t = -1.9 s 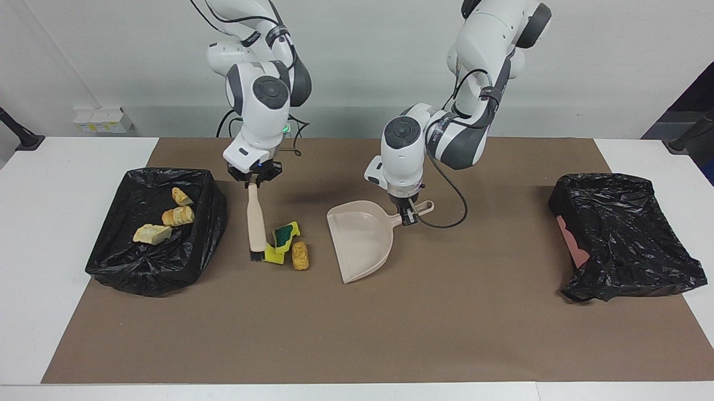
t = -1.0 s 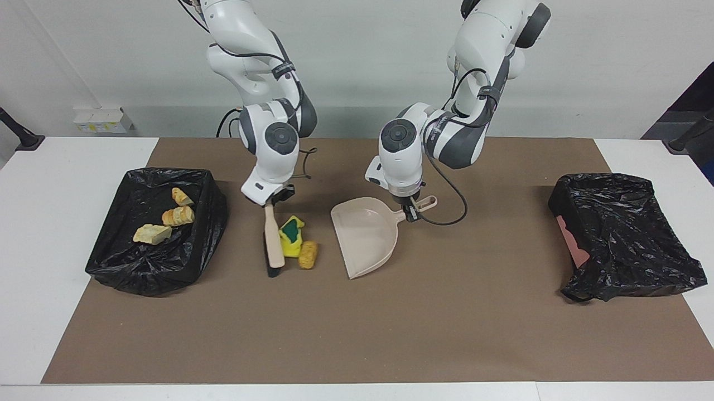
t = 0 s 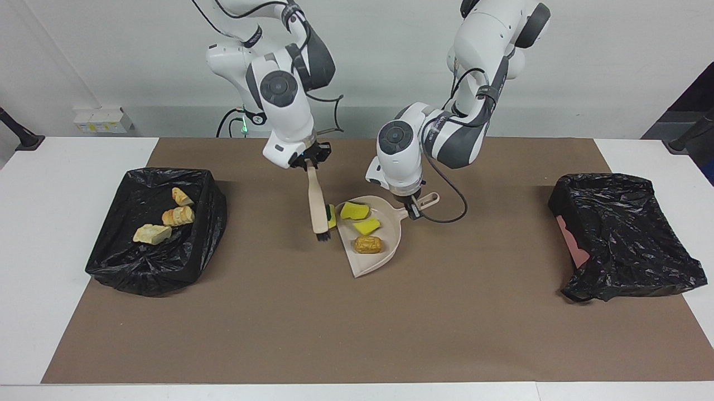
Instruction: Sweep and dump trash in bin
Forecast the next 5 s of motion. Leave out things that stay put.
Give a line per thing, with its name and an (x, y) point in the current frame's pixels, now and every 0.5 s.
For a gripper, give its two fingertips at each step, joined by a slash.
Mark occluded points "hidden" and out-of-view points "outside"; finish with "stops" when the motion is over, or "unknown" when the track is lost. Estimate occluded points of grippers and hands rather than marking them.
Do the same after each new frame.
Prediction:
beige hand brush with black bristles: (317, 200) (302, 204) (320, 212) (340, 210) (341, 201) (333, 177) (357, 166) (354, 166) (358, 160) stops
beige dustpan: (373, 232) (373, 231) (371, 230) (371, 235) (378, 245) (411, 257) (454, 253) (531, 230) (596, 211) (638, 202) (663, 202)
yellow and green sponge: (328, 216) (326, 221) (338, 217) (354, 218) (366, 225) (388, 239) (431, 233) (508, 212) (572, 194) (611, 186) (625, 189)
yellow sponge piece: (355, 211) (354, 210) (361, 209) (371, 215) (384, 225) (413, 238) (457, 233) (534, 214) (597, 196) (640, 183) (652, 190)
yellow sponge piece: (367, 226) (366, 226) (365, 225) (373, 232) (391, 246) (425, 258) (469, 255) (545, 237) (610, 218) (654, 205) (656, 214)
golden-brown bread roll: (368, 244) (367, 244) (364, 242) (368, 247) (385, 260) (421, 274) (463, 271) (538, 252) (604, 232) (648, 221) (640, 238)
robot's left gripper: (409, 208)/(413, 216) (409, 209)/(414, 217) (405, 209)/(409, 218) (408, 219)/(412, 227) (429, 232)/(434, 241) (455, 239)/(461, 248) (511, 235)/(516, 245) (583, 223)/(588, 234) (650, 201)/(656, 211) (696, 180)/(703, 190) outside
robot's right gripper: (309, 170)/(317, 169) (285, 173)/(293, 172) (314, 183)/(322, 182) (335, 180)/(342, 178) (324, 169)/(333, 167) (336, 139)/(344, 139) (354, 138)/(362, 138) (351, 144)/(358, 144) (347, 147)/(366, 147) (342, 153)/(370, 153) (311, 170)/(342, 171)

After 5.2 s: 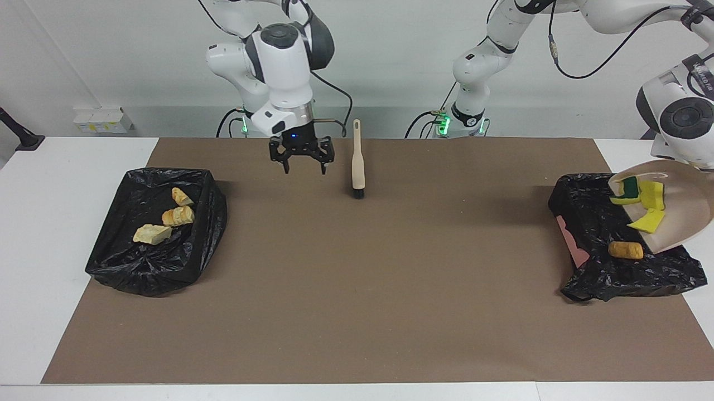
beige dustpan: (671, 203) (684, 193) (665, 192) (602, 203) (532, 214) (496, 221) (405, 236) (377, 249) (367, 261) (361, 268) (361, 268)
yellow and green sponge: (626, 190) (604, 202) (598, 200) stops
yellow sponge piece: (652, 195) (635, 215) stops
yellow sponge piece: (647, 221) (647, 242) stops
golden-brown bread roll: (626, 250) (628, 264) stops
robot's left gripper: outside outside outside (642, 163)/(653, 172) (553, 172)/(564, 178) (480, 175)/(492, 179) (408, 191)/(419, 193) (371, 211)/(382, 212) (356, 229)/(369, 229) (378, 232)/(410, 230) (436, 248)/(467, 240)
robot's right gripper: (291, 172)/(324, 173) (247, 170)/(284, 171) (197, 159)/(236, 161) (156, 138)/(197, 140) (142, 137)/(181, 140) (142, 135)/(181, 138) (145, 134)/(184, 137) (145, 129)/(186, 131) stops

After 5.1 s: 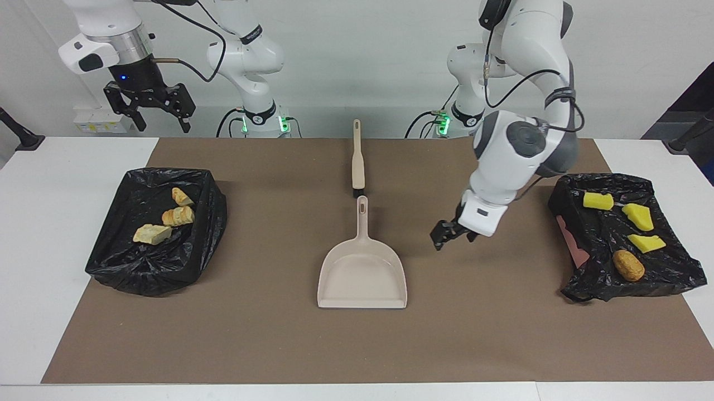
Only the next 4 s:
robot's left gripper: (445, 248)/(475, 240) (525, 231)/(561, 228) (547, 212)/(584, 209) (543, 212)/(580, 209) (566, 197)/(606, 194) (576, 159)/(616, 156) (567, 148)/(606, 145) (557, 145)/(596, 145) (559, 145)/(598, 145)

